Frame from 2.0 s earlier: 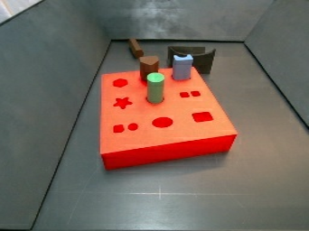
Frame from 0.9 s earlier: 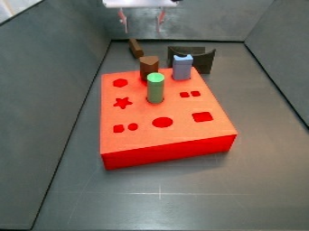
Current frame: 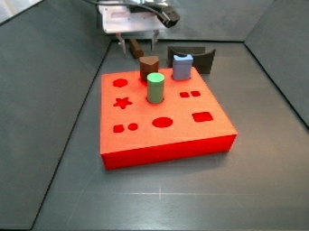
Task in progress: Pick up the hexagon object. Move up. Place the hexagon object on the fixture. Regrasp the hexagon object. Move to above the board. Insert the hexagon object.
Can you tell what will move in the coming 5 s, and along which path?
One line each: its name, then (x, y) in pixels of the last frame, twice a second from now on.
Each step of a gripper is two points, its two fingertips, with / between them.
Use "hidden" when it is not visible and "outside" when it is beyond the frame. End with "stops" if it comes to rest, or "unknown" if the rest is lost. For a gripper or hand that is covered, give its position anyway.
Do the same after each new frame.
brown hexagonal peg: (136, 48) (139, 48) (139, 44) (139, 41) (139, 33) (139, 17) (140, 4) (146, 0) (159, 0) (172, 0) (184, 3)
gripper: (152, 51)/(128, 53) (145, 53)/(135, 54) (146, 52)/(135, 53) (146, 51)/(135, 52) (146, 38)/(135, 39) (147, 24)/(135, 25) (146, 4)/(134, 5) outside outside/(159, 1) (184, 0)/(169, 2) (194, 6)/(178, 8)

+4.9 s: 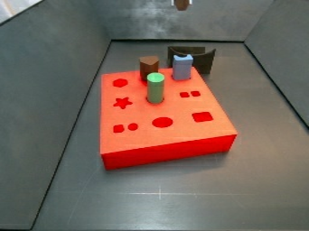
brown hexagonal peg: (182, 3) (195, 4) (193, 7) (192, 26) (192, 45) (192, 49) stops
gripper: (191, 5)/(175, 7) (205, 7)/(190, 8) (205, 6)/(190, 7) (202, 26)/(188, 27) (199, 53)/(187, 52) (200, 54)/(187, 53) (211, 43)/(182, 42) (217, 18)/(184, 18) (222, 1)/outside (221, 2)/outside (220, 2)/outside

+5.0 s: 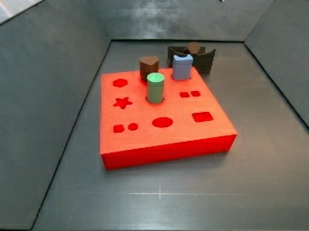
brown hexagonal peg: (192, 49) (192, 49) (192, 49) (192, 49) (192, 49) (192, 49) (192, 49) (192, 49) (192, 49) (193, 41) (198, 18)
gripper: (220, 2)/outside outside outside outside outside (209, 10)/(177, 9) (205, 31)/(176, 32) (203, 48)/(175, 48) (203, 52)/(176, 52) (200, 40)/(187, 40) (206, 17)/(193, 16)

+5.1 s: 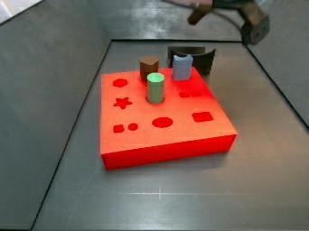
brown hexagonal peg: (199, 13) hidden hidden hidden hidden hidden hidden hidden hidden (118, 45) (116, 53)
gripper: (207, 12)/(194, 11) outside outside outside outside outside outside outside (143, 19)/(121, 15) (123, 54)/(105, 50) (121, 60)/(105, 56)

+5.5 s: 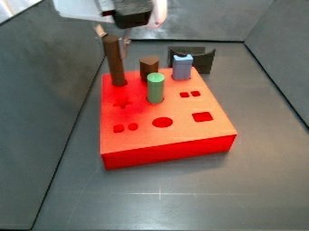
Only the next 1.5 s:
brown hexagonal peg: (115, 61) (114, 65) (109, 70) (109, 71)
brown three-prong peg: (149, 68) (147, 69) (143, 71) (142, 71)
gripper: (126, 58)/(110, 55) (123, 63)/(107, 61) (119, 69)/(104, 66) (120, 72)/(105, 68)

